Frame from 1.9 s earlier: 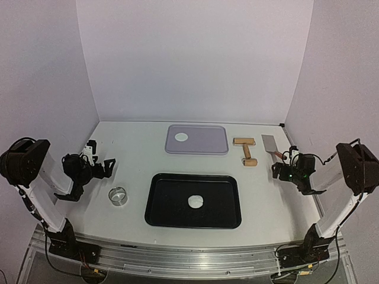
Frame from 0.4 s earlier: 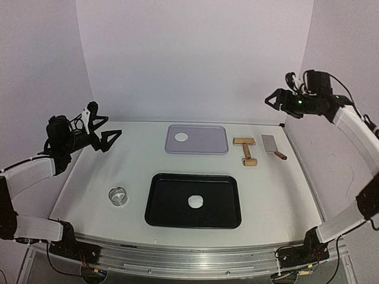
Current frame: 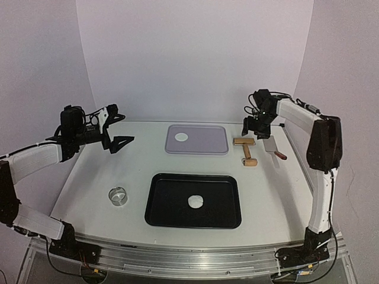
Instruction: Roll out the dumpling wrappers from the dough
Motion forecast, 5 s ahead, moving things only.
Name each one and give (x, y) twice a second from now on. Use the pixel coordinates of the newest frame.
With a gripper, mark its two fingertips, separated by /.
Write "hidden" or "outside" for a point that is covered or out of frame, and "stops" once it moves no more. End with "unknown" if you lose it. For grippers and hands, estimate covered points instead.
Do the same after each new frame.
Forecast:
wooden double-ended roller: (246, 150) (246, 150) (245, 150) (202, 147) (175, 152) (168, 156) (165, 156) (161, 156) (161, 159) (161, 158) (163, 143)
robot's left gripper: (125, 117)/(133, 137) (134, 123)/(140, 143) (136, 122)/(141, 144) (142, 123)/(139, 150) (151, 128)/(144, 150) (155, 133)/(148, 152) (156, 140)/(153, 148) (155, 142)/(152, 149) (153, 148)/(150, 155) (154, 147)/(151, 155) (153, 134)/(152, 141)
robot's right gripper: (243, 134)/(256, 137) (240, 154)/(251, 155) (242, 153)/(244, 154) (217, 137)/(219, 137) (179, 157)/(180, 155) (171, 162)/(172, 160) (164, 162)/(165, 159) (164, 161)/(165, 159) (160, 165)/(163, 158) (160, 165)/(168, 152) (186, 138)/(197, 124)

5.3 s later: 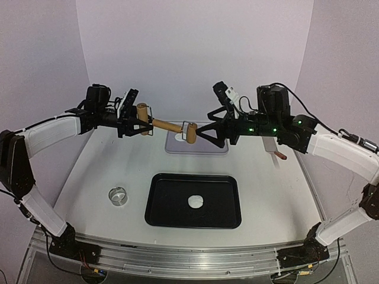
wooden double-ended roller: (165, 125) (164, 119) (163, 113) (163, 109) (163, 109) (171, 125) (211, 161) (218, 178) (210, 184) (204, 189) (200, 192)
robot's left gripper: (155, 120)/(153, 126) (154, 110)/(153, 116) (154, 109)/(153, 114) (154, 107)/(152, 112) (153, 107)/(152, 112) (155, 104)/(151, 121) (165, 135)/(167, 146) (184, 171)/(182, 183) (185, 175)/(184, 180) (186, 178)/(186, 179) (186, 178)/(186, 179)
robot's right gripper: (198, 131)/(208, 117) (175, 127)/(183, 115) (170, 117)/(176, 108) (169, 117)/(174, 109) (170, 111)/(173, 107) (177, 125)/(180, 121) (219, 162)/(221, 156) (223, 181)/(224, 174) (217, 187)/(217, 180) (206, 197)/(206, 191) (202, 197)/(202, 190)

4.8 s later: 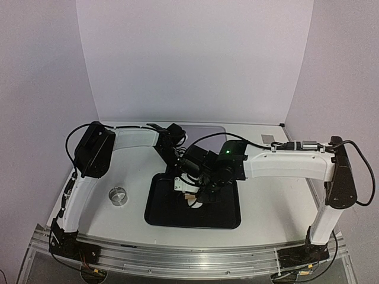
wooden double-ended roller: (201, 192) (200, 194) (198, 196) (197, 198) (197, 201) (198, 203) (200, 193) (198, 210) (198, 206) (198, 199) (198, 202)
white dough lump: (195, 202) hidden hidden hidden hidden hidden (196, 209) hidden hidden (196, 205) hidden
robot's right gripper: (202, 194)/(202, 188) (202, 200)/(202, 193) (201, 202)/(200, 195) (198, 202)/(197, 196) (199, 206)/(198, 199) (200, 207)/(200, 201) (198, 190)/(199, 183) (201, 210)/(200, 203) (202, 213)/(201, 206) (200, 203)/(200, 196) (200, 211)/(200, 205)

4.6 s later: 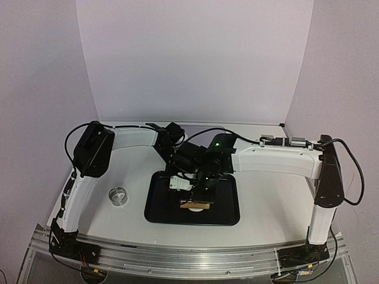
wooden double-ended roller: (198, 198) (198, 203) (198, 208) (200, 212) (201, 219) (204, 205) (201, 199) (198, 201) (198, 193) (199, 186) (201, 188)
robot's right gripper: (199, 200)/(199, 194) (200, 212)/(199, 205) (200, 211)/(199, 204) (202, 216)/(202, 209) (205, 222)/(205, 215) (208, 202)/(208, 194) (203, 204)/(202, 197) (200, 200)/(200, 193) (198, 192)/(198, 186) (198, 173)/(199, 167) (208, 192)/(206, 185)

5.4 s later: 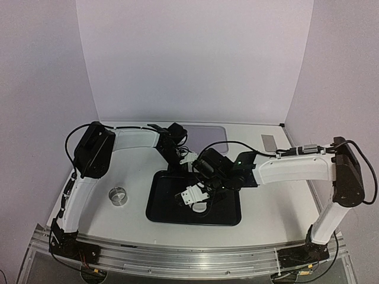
wooden double-ended roller: (203, 190) (197, 183) (205, 191) (208, 194) (205, 193) (210, 197) (213, 201) (204, 192) (209, 197) stops
robot's right gripper: (201, 195)/(198, 189) (202, 186)/(199, 179) (210, 197)/(207, 191) (214, 202)/(211, 196) (210, 202)/(207, 196) (213, 205)/(210, 199) (219, 209)/(215, 204) (210, 202)/(207, 196) (208, 203)/(206, 197) (219, 211)/(216, 206) (212, 207)/(209, 201)

